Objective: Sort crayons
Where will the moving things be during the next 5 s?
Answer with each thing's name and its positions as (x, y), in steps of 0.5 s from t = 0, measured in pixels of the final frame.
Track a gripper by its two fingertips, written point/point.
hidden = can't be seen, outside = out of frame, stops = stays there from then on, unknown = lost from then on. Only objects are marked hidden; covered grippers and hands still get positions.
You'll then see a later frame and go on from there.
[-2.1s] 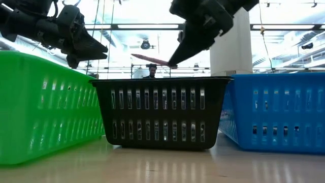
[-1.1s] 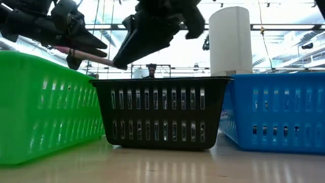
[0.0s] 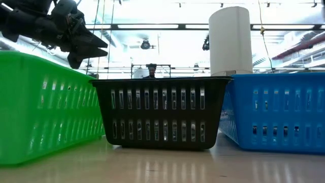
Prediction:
robot's left gripper: (108, 53)/(108, 45) (110, 51)/(111, 44) (110, 50)/(111, 43) (111, 47)/(111, 41) (111, 48)/(111, 41) (111, 48)/(110, 42) (112, 44)/(111, 38) (111, 43)/(111, 37) (113, 30)/(112, 24) stops
robot's right gripper: outside outside outside outside outside outside (226, 69)/(227, 69) (192, 93)/(193, 93) (182, 100)/(185, 100) (173, 114)/(176, 114) (178, 122)/(181, 122)

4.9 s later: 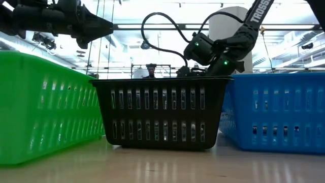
black crayon: hidden hidden hidden hidden (178, 67) (182, 56) (190, 52) (249, 73) hidden hidden hidden
robot's left gripper: (114, 30)/(114, 25) (113, 34)/(113, 29) (113, 34)/(113, 29) (113, 34)/(113, 29) (113, 34)/(113, 29) (113, 35)/(113, 29) (113, 35)/(113, 29) (113, 35)/(113, 29) (113, 35)/(113, 29) (113, 38)/(113, 32) (113, 41)/(113, 35)
robot's right gripper: (178, 121)/(180, 121) (182, 124)/(183, 124) (185, 119)/(186, 119) (182, 90)/(183, 90) (185, 63)/(185, 64) (191, 55)/(191, 56) (201, 52)/(201, 54) (265, 72)/(263, 74) (274, 92)/(270, 96) (239, 75)/(237, 80) (222, 106)/(220, 107)

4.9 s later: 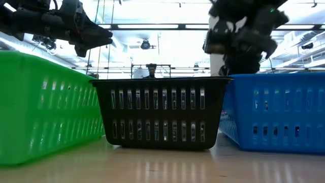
robot's left gripper: (113, 41)/(113, 35) (113, 41)/(113, 35) (111, 48)/(111, 42) (111, 48)/(111, 42) (111, 48)/(111, 42) (112, 46)/(112, 40) (112, 43)/(111, 37) (109, 0)/outside outside outside outside
robot's right gripper: (223, 100)/(221, 102) (212, 116)/(209, 116) (209, 126)/(205, 124) (212, 127)/(208, 127) (213, 128)/(209, 127) (213, 129)/(209, 128) (213, 129)/(209, 128) (200, 113)/(197, 112) (215, 115)/(208, 114) (230, 121)/(222, 120) (232, 125)/(224, 123)

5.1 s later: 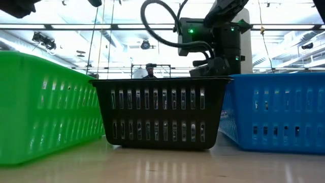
white crayon: hidden hidden hidden hidden hidden hidden hidden hidden (173, 62) (166, 97) (171, 132)
robot's right gripper: (234, 128)/(225, 127) (218, 110)/(213, 109) (209, 115)/(212, 114) (205, 118)/(210, 117) (211, 128)/(216, 126) (212, 128)/(215, 126) (211, 123)/(212, 123) (193, 91)/(194, 91) (155, 48)/(155, 50) (154, 76)/(154, 80) (167, 56)/(167, 61)

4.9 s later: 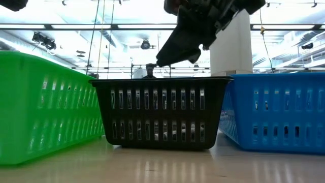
robot's left gripper: outside outside outside outside (121, 2)/outside (122, 6)/outside (120, 34)/(119, 28) (117, 50)/(117, 45) (87, 93)/(86, 91) (75, 83)/(76, 81) (67, 83)/(67, 80)
robot's right gripper: (161, 58)/(161, 64) (192, 83)/(192, 83) (189, 97)/(190, 96) (190, 101)/(191, 100) (189, 101)/(191, 100) (188, 106)/(189, 106) (174, 105)/(176, 105) (172, 104)/(173, 104) (181, 103)/(181, 102) (181, 106)/(182, 104) (180, 86)/(181, 85)

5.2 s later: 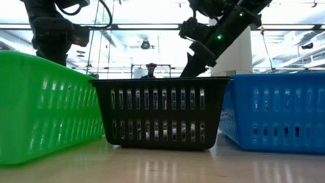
reddish-brown crayon: hidden hidden hidden hidden hidden hidden hidden hidden hidden (142, 52) (155, 38)
robot's left gripper: (62, 83)/(64, 81) (40, 100)/(43, 98) (30, 109)/(34, 110) (23, 117)/(29, 119) (25, 117)/(30, 120) (22, 126)/(26, 127) (29, 124)/(29, 124) (78, 98)/(78, 98) (120, 68)/(119, 68) (142, 54)/(142, 53) (154, 39)/(154, 39)
robot's right gripper: (178, 82)/(180, 81) (170, 70)/(171, 70) (172, 77)/(174, 77) (171, 75)/(172, 75) (170, 74)/(172, 74) (170, 73)/(171, 73) (169, 73)/(171, 73) (173, 76)/(174, 75) (194, 75)/(195, 74) (177, 25)/(178, 30) (176, 17)/(177, 24)

